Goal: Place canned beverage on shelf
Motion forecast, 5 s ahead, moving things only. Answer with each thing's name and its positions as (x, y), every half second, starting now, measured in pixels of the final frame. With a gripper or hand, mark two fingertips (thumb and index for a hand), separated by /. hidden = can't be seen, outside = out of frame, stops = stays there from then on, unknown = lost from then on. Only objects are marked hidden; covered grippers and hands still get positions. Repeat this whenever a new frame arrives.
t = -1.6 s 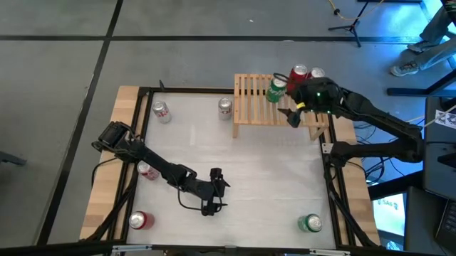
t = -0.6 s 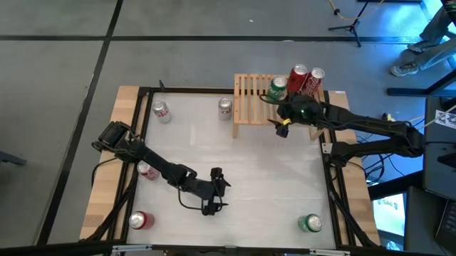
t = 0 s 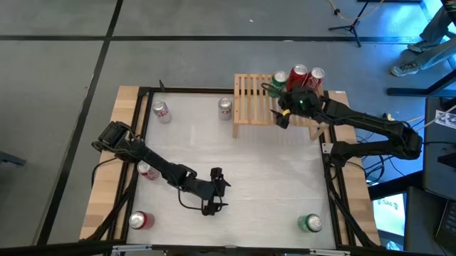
robot's left gripper: (231, 186)/(229, 204) (231, 186)/(229, 204) (232, 186)/(230, 204) (231, 195)/(231, 213) (246, 216)/(246, 235) (236, 204)/(240, 224) (212, 179)/(219, 197) (198, 151)/(206, 167) (213, 113)/(218, 128) (218, 99)/(222, 114) (225, 95)/(228, 109)
robot's right gripper: (271, 110)/(279, 95) (272, 108)/(280, 94) (270, 146)/(272, 129) (289, 198)/(285, 180) (310, 220)/(306, 201) (295, 219)/(293, 198) (277, 202)/(280, 183) (267, 188)/(272, 170) (262, 179)/(269, 162) (259, 166)/(267, 151) (259, 164)/(267, 149)

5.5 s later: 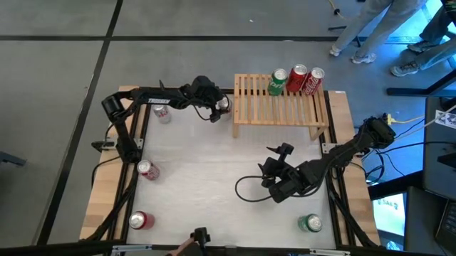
silver Diet Coke can: (225, 109) (221, 101) (216, 94) (231, 84) (247, 80) (252, 84) stops
human hand: (187, 251)/(193, 239) outside outside (207, 255)/(208, 247) (214, 252)/(219, 241) (220, 249)/(226, 238) (229, 241)/(228, 233) (231, 247)/(227, 237) outside outside outside
robot's left gripper: (227, 99)/(229, 111) (222, 99)/(225, 109) (214, 84)/(218, 97) (232, 70)/(236, 84) (249, 71)/(252, 84) (256, 75)/(258, 87) (256, 73)/(259, 88) (257, 69)/(260, 87) (244, 75)/(247, 97) (217, 134)/(217, 153) (197, 175)/(199, 197)
robot's right gripper: (258, 163)/(267, 148) (258, 164)/(267, 149) (258, 164)/(266, 149) (258, 164)/(266, 149) (258, 165)/(266, 150) (258, 166)/(266, 150) (258, 166)/(266, 150) (258, 167)/(266, 151) (259, 169)/(266, 153) (259, 171)/(265, 155) (257, 189)/(262, 171)

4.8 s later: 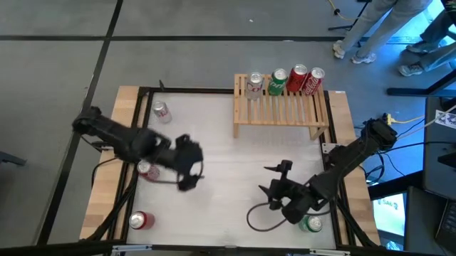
red Coca-Cola can: (148, 170) (148, 170) hidden hidden hidden hidden hidden hidden (207, 187) hidden hidden
robot's left gripper: (202, 156)/(205, 176) (185, 189)/(190, 209) (157, 178)/(170, 192) (147, 173)/(162, 185) (148, 161)/(163, 172) (139, 160)/(155, 169) (143, 165)/(157, 175) (167, 173)/(176, 182) (210, 177)/(215, 189) (233, 178)/(237, 192) (236, 177)/(240, 193)
robot's right gripper: (259, 184)/(264, 167) (255, 197)/(259, 178) (260, 209)/(262, 188) (259, 211)/(261, 191) (260, 213)/(262, 193) (261, 214)/(262, 195) (261, 214)/(261, 195) (260, 216)/(260, 196) (278, 233)/(276, 213) (285, 231)/(284, 211) (284, 230)/(284, 210)

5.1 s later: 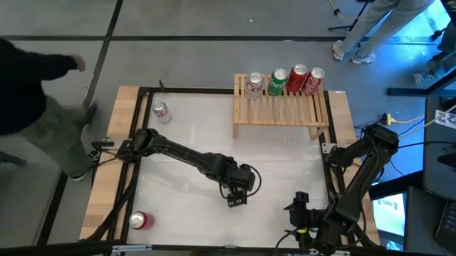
red Coca-Cola can: hidden hidden hidden (235, 188) (235, 188) (235, 188) (235, 188) (235, 188) (241, 183) (255, 172) (273, 156)
robot's left gripper: (236, 178)/(240, 194) (235, 179)/(238, 196) (220, 183)/(222, 201) (222, 187)/(225, 203) (227, 188)/(229, 204) (231, 182)/(233, 198) stops
robot's right gripper: (284, 230)/(284, 210) (284, 230)/(283, 209) (275, 220)/(278, 200) (252, 210)/(254, 190) (235, 192)/(238, 173) (232, 192)/(233, 174) (231, 193)/(233, 175) (235, 197)/(236, 178) (234, 196)/(235, 178) (239, 193)/(239, 178) (276, 160)/(280, 145)

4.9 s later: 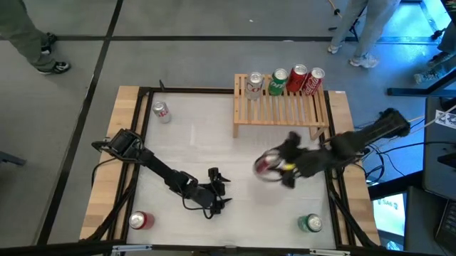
red Coca-Cola can: (266, 163) (301, 130) (309, 117) (316, 109) (315, 106) (314, 104) stops
robot's left gripper: (231, 182)/(232, 198) (231, 182)/(232, 198) (231, 182)/(233, 198) (231, 182)/(232, 198) (232, 182)/(233, 198) (232, 182)/(233, 198) (232, 182)/(233, 198) (232, 182)/(233, 198) (233, 182)/(235, 198) (226, 181)/(227, 199) (207, 181)/(208, 198)
robot's right gripper: (267, 169)/(270, 153) (298, 134)/(305, 122) (307, 119)/(317, 108) (313, 108)/(324, 99) (311, 103)/(323, 95) (309, 103)/(321, 96) (309, 102)/(324, 92) (311, 98)/(324, 89) (309, 107)/(319, 97) (294, 122)/(301, 110) (272, 157)/(276, 140)

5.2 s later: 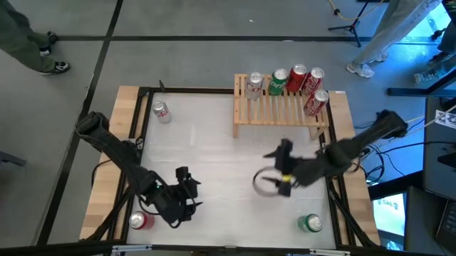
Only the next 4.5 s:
red soda can: (142, 220) hidden (142, 220) (142, 220) (142, 220) (143, 219) (145, 218) (146, 216) (169, 212) (197, 207)
robot's left gripper: (202, 184)/(203, 202) (180, 196)/(182, 214) (155, 199)/(161, 215) (142, 208)/(148, 224) (138, 209)/(145, 228) (133, 212)/(142, 230) (136, 212)/(145, 229) (141, 212)/(148, 224) (166, 211)/(171, 225) (192, 199)/(196, 213)
robot's right gripper: (262, 176)/(264, 157) (242, 215)/(239, 195) (236, 230)/(233, 210) (232, 234)/(228, 214) (233, 235)/(229, 215) (233, 235)/(229, 215) (233, 235)/(229, 215) (233, 234)/(229, 214) (249, 233)/(247, 214) (255, 227)/(255, 208)

